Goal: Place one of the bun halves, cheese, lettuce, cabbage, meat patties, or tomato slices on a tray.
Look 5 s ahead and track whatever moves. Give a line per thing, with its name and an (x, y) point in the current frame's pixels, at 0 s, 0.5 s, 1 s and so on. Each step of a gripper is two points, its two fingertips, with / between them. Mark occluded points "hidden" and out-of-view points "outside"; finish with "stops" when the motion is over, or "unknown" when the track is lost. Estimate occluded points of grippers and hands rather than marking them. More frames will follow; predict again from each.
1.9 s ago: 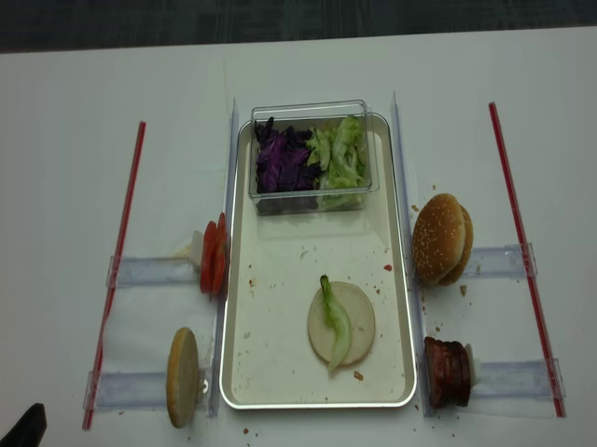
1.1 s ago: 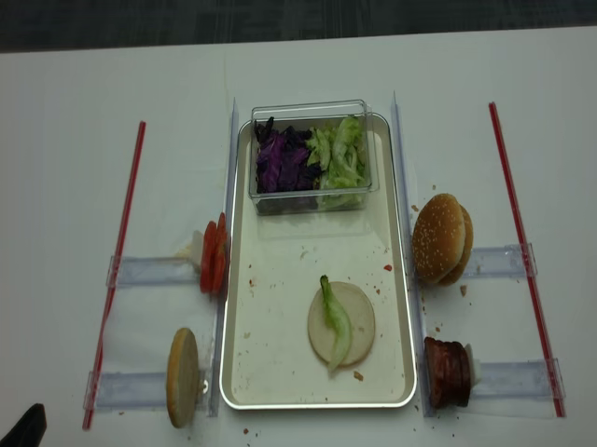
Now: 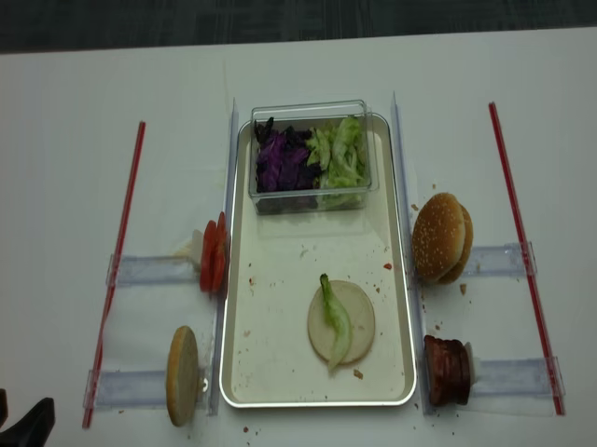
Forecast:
robot's left gripper: outside/(9, 404) outside/(28, 377) (13, 274)/(56, 273) (63, 175)/(102, 173) (89, 159)/(125, 158) (145, 173)/(180, 173) (200, 200)/(235, 201) (208, 217)/(242, 217) (218, 236)/(248, 236) (220, 250)/(248, 251) (212, 251)/(240, 252)

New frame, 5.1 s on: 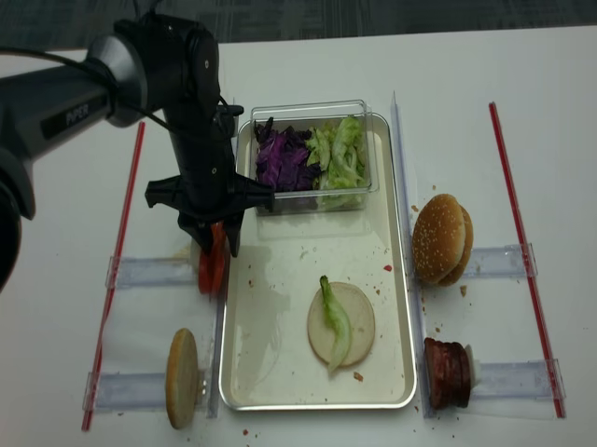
red tomato slices: (219, 254) (219, 254) (219, 254) (218, 254) (215, 253) (215, 252) (221, 238) (228, 221) (236, 230) (257, 280) (297, 309)
robot's left gripper: (212, 251)/(240, 252) (212, 251)/(239, 252) (214, 262)/(241, 263) (219, 260)/(227, 260) (222, 259)/(225, 260) (223, 256)/(225, 256) (224, 248)/(227, 248) (225, 222)/(227, 222) (255, 230)/(257, 229) (280, 295)/(282, 295) (343, 302)/(345, 302)

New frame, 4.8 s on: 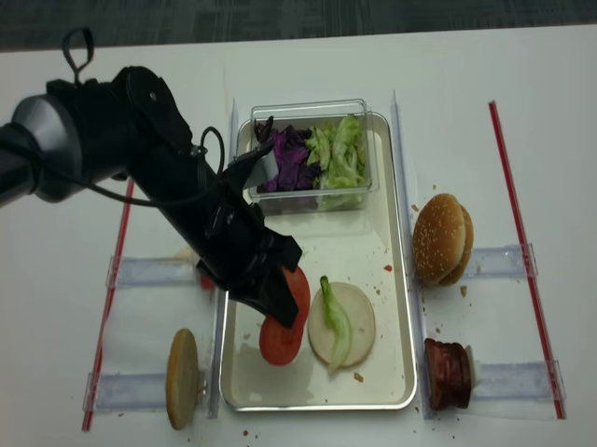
red tomato slices: (285, 315) (317, 299) (336, 296) (341, 303) (341, 308) (341, 309) (340, 313) (337, 316) (334, 315) (336, 317) (336, 319)
robot's left gripper: (317, 320)/(319, 320) (369, 296)/(371, 295) (386, 313)/(387, 312) (388, 314)/(390, 313) (386, 315)/(391, 313) (384, 317)/(392, 313) (381, 319)/(395, 312) (378, 322)/(394, 313) (379, 327)/(397, 320) (378, 325)/(395, 318) (370, 324)/(389, 318)

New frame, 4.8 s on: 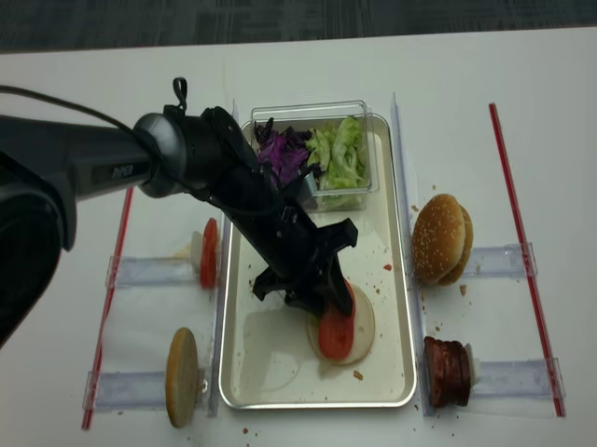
robot's left gripper: (373, 322)/(392, 316) (366, 330)/(384, 324) (363, 331)/(382, 325) (345, 313)/(365, 310) (331, 279)/(351, 278) (306, 260)/(327, 261) (280, 248)/(301, 251) (206, 192)/(227, 194) (131, 158)/(154, 157) (79, 216)/(121, 215) (34, 281)/(81, 281)

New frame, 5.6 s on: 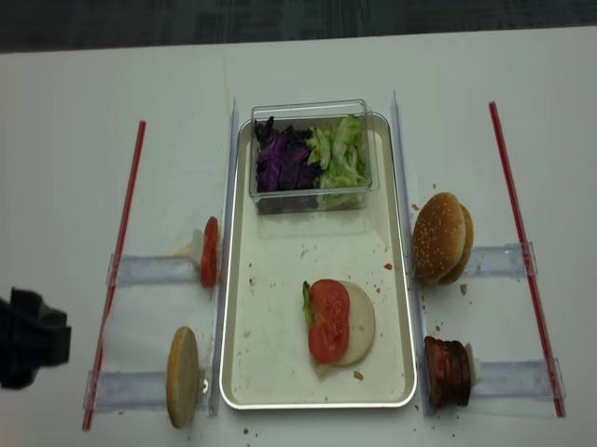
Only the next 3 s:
robot's left gripper: outside/(24, 322) outside outside outside/(1, 408) outside stops

